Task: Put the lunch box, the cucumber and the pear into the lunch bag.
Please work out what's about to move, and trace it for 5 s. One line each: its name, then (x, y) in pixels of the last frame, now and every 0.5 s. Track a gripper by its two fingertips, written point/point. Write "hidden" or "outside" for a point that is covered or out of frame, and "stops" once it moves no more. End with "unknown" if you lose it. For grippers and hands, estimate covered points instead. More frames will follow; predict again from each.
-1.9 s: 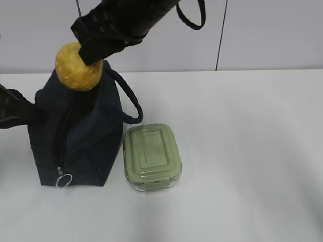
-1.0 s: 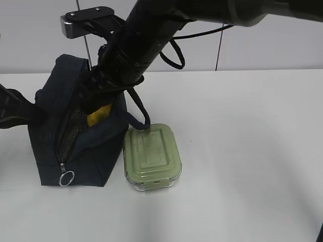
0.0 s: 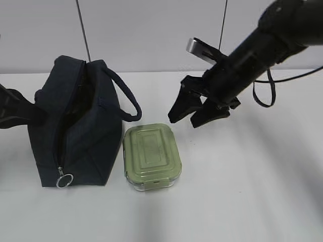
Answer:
green-lidded lunch box: (152, 157) (152, 157) (152, 157) (151, 157) (149, 158) (145, 160) (143, 164) (143, 167) (149, 165) (160, 145) (171, 101)
robot's right gripper: (170, 117)/(189, 121) (171, 135)/(188, 141) (168, 132)/(185, 138) (168, 146)/(183, 152) (159, 147)/(174, 153) (160, 149)/(170, 151) (156, 157)/(169, 161) (157, 160)/(167, 163) (158, 161)/(166, 163) (175, 140)/(183, 142) (184, 92)/(191, 95)

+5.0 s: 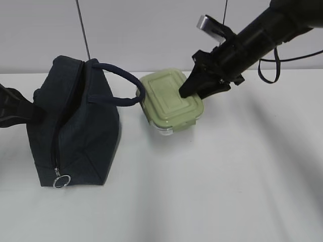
green-lidded lunch box: (171, 101) (165, 57) (182, 57) (160, 74) (139, 91) (118, 106) (104, 110) (93, 113) (93, 113) (91, 114) (96, 115)
navy zippered lunch bag: (74, 124) (74, 124) (74, 124) (78, 123) (82, 122) (84, 122) (83, 122) (82, 123) (82, 123) (82, 123) (88, 122)
robot's right gripper: (184, 92)/(191, 95) (180, 47)/(188, 51) (195, 49)/(203, 53) (107, 49)/(118, 53) (112, 69)/(124, 70) (129, 95)/(140, 93) (95, 90)/(112, 88) (93, 79)/(120, 78) (116, 108)/(137, 105) (126, 121)/(146, 116) (130, 127)/(131, 126)

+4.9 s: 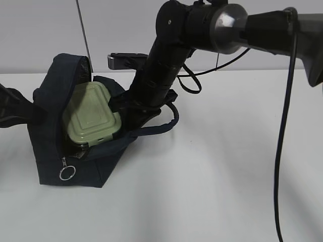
green-lidded lunch box: (91, 114) (112, 116) (133, 121) (143, 128) stops
navy zippered lunch bag: (82, 123) (107, 121) (131, 121) (142, 126) stops
robot's left gripper: (44, 117)/(44, 117) (46, 114)/(46, 114) (98, 117)/(98, 117) (103, 120)/(103, 120) (92, 110)/(104, 113) (76, 85)/(90, 91) (61, 94)/(76, 99) (57, 89)/(72, 94) stops
robot's right gripper: (128, 128)/(132, 127) (137, 98)/(137, 98) (178, 100)/(179, 99) (171, 125)/(174, 124) (159, 105)/(176, 101) (162, 88)/(180, 83) (147, 178)/(161, 155) (149, 218)/(159, 195) (133, 229)/(141, 209) (133, 229)/(140, 209) (143, 237)/(148, 219)

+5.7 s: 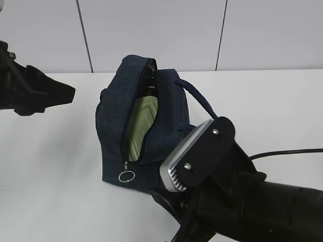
robot's right gripper: (154, 195)/(164, 181) (127, 216)/(137, 198) (124, 222)/(137, 203) (117, 204)/(138, 186) (127, 205)/(147, 189) (118, 190)/(138, 175) (108, 190)/(128, 176) (114, 190)/(133, 177) (120, 187)/(134, 178) (122, 183)/(136, 173) (125, 184)/(136, 177)

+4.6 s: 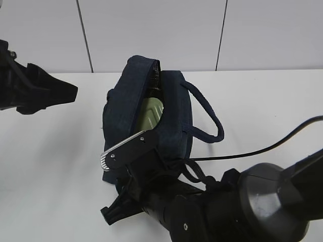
robot's left gripper: (59, 89)/(74, 93) (59, 89)/(74, 93) (59, 89)/(74, 93) (59, 89)/(74, 93) (59, 89)/(74, 93) (62, 100)/(76, 105) (88, 120)/(96, 130) (100, 130)/(106, 139) (114, 136)/(119, 142) (115, 139)/(115, 140) (116, 140)/(116, 140)
robot's right gripper: (122, 184)/(136, 174) (126, 184)/(137, 177) (133, 183)/(136, 181) (126, 184)/(126, 184) (131, 161)/(131, 161) (127, 130)/(127, 130) (126, 120)/(126, 120) (126, 121)/(126, 121) (125, 122)/(125, 122) (117, 99)/(117, 99) (142, 64)/(142, 64)

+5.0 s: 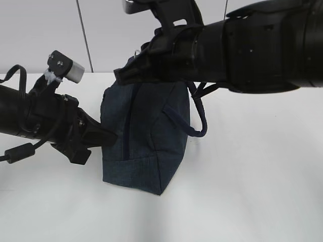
robot's left gripper: (116, 140)/(116, 140) (117, 143)/(117, 143) (117, 145)/(117, 145) (117, 147)/(117, 147) (116, 146)/(117, 146) (117, 145)/(117, 145) (108, 124)/(115, 134) (110, 67)/(121, 65) (124, 73)/(134, 69) (133, 93)/(143, 90) (139, 99)/(139, 99)
robot's right gripper: (143, 62)/(143, 62) (151, 55)/(151, 55) (157, 48)/(157, 48) (160, 52)/(160, 52) (167, 59)/(167, 59) (169, 61)/(169, 61) (168, 62)/(168, 62) (165, 63)/(165, 63) (164, 63)/(164, 63) (164, 63)/(164, 63) (168, 62)/(168, 62)

